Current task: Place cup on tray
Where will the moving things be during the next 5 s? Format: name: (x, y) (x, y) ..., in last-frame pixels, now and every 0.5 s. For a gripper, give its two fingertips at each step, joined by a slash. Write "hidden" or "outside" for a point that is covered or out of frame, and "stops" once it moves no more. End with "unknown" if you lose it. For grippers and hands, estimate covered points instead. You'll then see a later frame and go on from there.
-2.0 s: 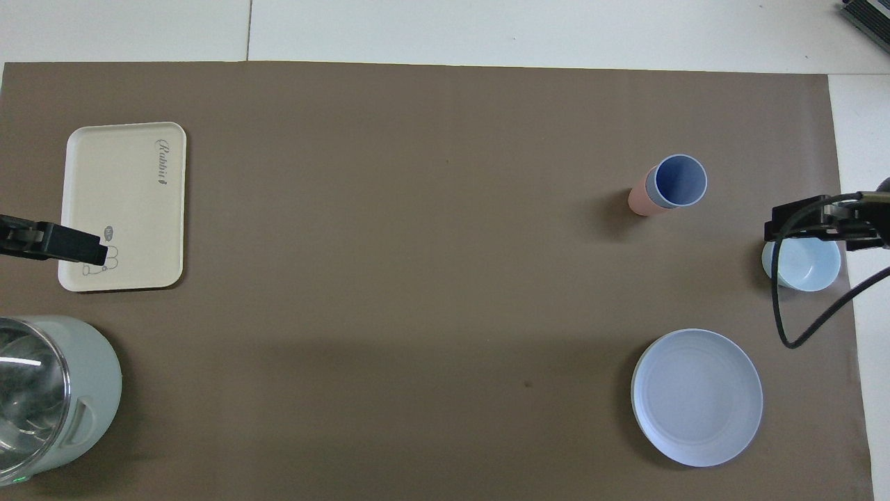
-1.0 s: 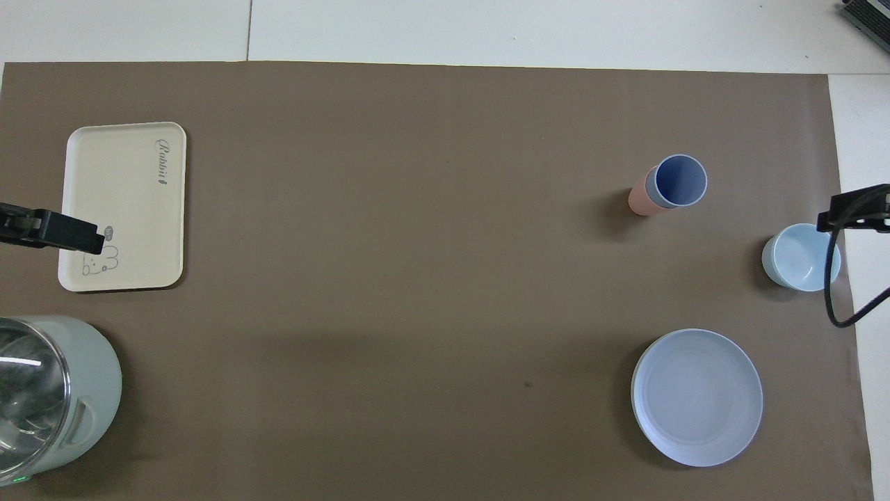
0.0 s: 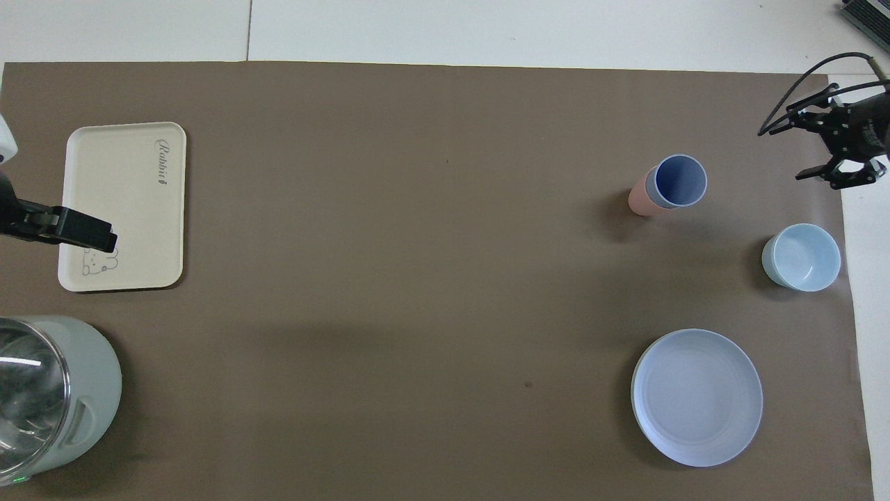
blue cup: (670, 185) (670, 185) (670, 185) (670, 185) (669, 186) (645, 194) (584, 186) (470, 180) (403, 204) (398, 200) (393, 198)
pink cup: (661, 191) (661, 191) (661, 191) (661, 191) (659, 192) (635, 197) (577, 192) (471, 185) (409, 209) stops
robot's left gripper: (109, 243)/(34, 233) (119, 249)/(45, 239) (118, 249)/(45, 239) (118, 249)/(45, 239) (118, 248)/(45, 238) (118, 248)/(45, 237) (123, 241)/(49, 233) (252, 195)/(183, 212) (375, 200)/(316, 226) (382, 206)/(355, 218) (374, 208)/(370, 210)
robot's right gripper: (801, 171)/(776, 130) (729, 173)/(722, 128) (697, 190)/(692, 148) (675, 213)/(669, 171) (659, 221)/(652, 178) (630, 222)/(620, 186) (570, 221)/(558, 182) (471, 220)/(465, 178) (419, 241)/(412, 197) (418, 235)/(411, 189) (414, 235)/(407, 188)

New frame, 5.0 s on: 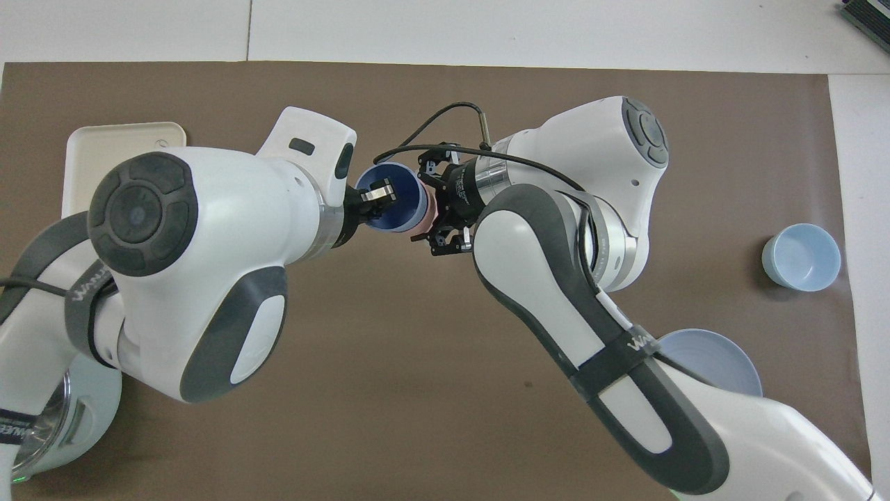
blue cup: (394, 199) (378, 191) (293, 167) (164, 153) (81, 192) (107, 215) (115, 219) stops
pink cup: (406, 206) (406, 203) (435, 182) (490, 156) (595, 149) (674, 192) (683, 205) (681, 213) stops
robot's left gripper: (375, 208)/(371, 210) (351, 197)/(347, 199) (303, 191)/(299, 193) (96, 172)/(93, 174) (72, 203)/(69, 204) (90, 218)/(87, 218) (104, 221)/(91, 223) (67, 204)/(4, 204) (104, 227)/(33, 214) (104, 246)/(22, 232) (76, 257)/outside
robot's right gripper: (415, 235)/(408, 188) (415, 232)/(409, 185) (441, 216)/(437, 169) (505, 181)/(510, 136) (594, 188)/(597, 146) (653, 218)/(654, 178) (662, 230)/(663, 191) (660, 237)/(661, 200) (663, 245)/(664, 198) (674, 242)/(675, 195) (709, 244)/(704, 196)

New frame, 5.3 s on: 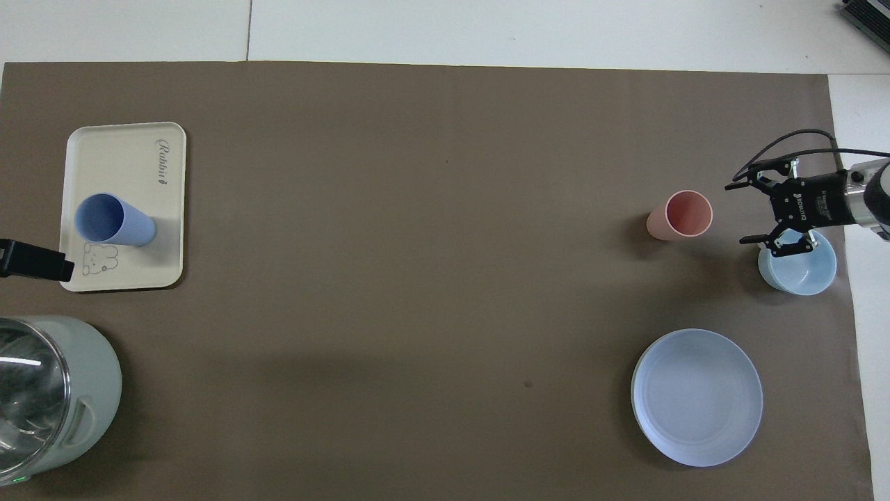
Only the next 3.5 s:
robot's left gripper: (64, 271)/outside (71, 278)/outside (86, 263)/(8, 253) (110, 263)/(35, 250) (113, 263)/(38, 252) (124, 263)/(49, 255) (124, 263)/(49, 254) (128, 248)/(52, 238)
robot's right gripper: (740, 237)/(727, 188) (761, 233)/(721, 193) (796, 250)/(733, 231) (842, 230)/(767, 216) (825, 226)/(750, 215) (821, 245)/(746, 235) stops

